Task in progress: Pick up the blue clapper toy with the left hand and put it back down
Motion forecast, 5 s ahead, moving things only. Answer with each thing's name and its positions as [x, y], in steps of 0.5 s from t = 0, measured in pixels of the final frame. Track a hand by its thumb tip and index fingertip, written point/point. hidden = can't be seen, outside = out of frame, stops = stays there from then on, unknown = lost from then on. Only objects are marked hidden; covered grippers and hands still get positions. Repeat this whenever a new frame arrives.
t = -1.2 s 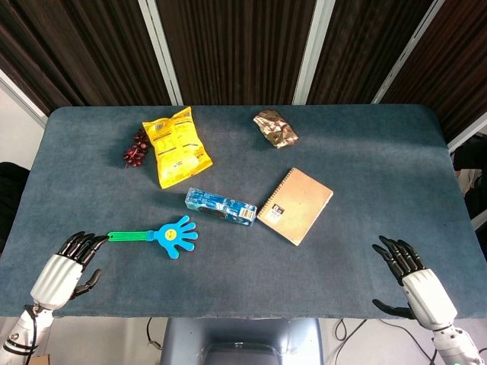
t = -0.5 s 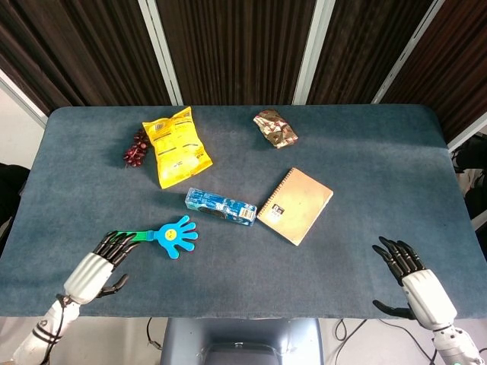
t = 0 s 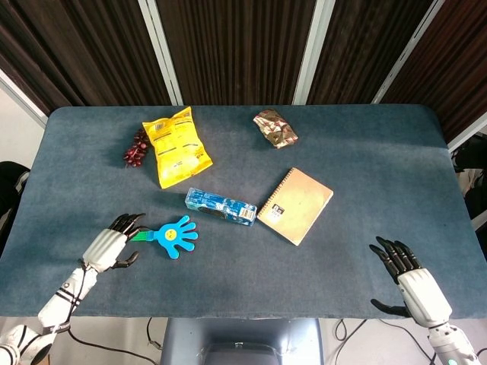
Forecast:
blue hand-shaped clapper toy: [160, 236] [160, 236] [160, 237] [161, 237] [165, 235] [168, 233] [149, 213] [150, 219] [155, 219] [117, 189] [135, 207]
left robot hand: [137, 252]/[149, 229] [144, 246]/[155, 227] [145, 243]/[155, 228] [148, 242]/[155, 230] [151, 241]/[157, 229] [152, 241]/[158, 228] [137, 229]/[138, 214] [136, 233]/[139, 217] [137, 233]/[142, 217] [108, 215]/[117, 205] [123, 226]/[131, 214]

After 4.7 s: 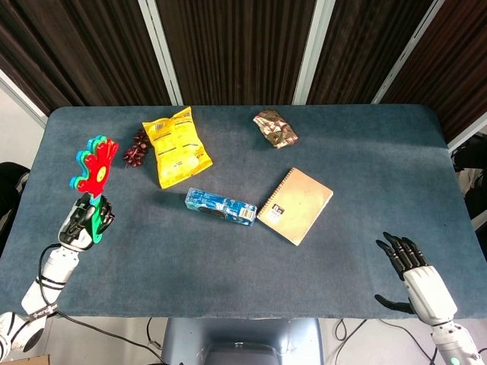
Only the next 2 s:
blue hand-shaped clapper toy: [95, 176] [161, 227] [174, 238] stops
left robot hand: [93, 207]/[105, 201] [142, 238]/[149, 224] [159, 245]/[165, 232] [156, 243]/[164, 208] [141, 252]/[148, 217]

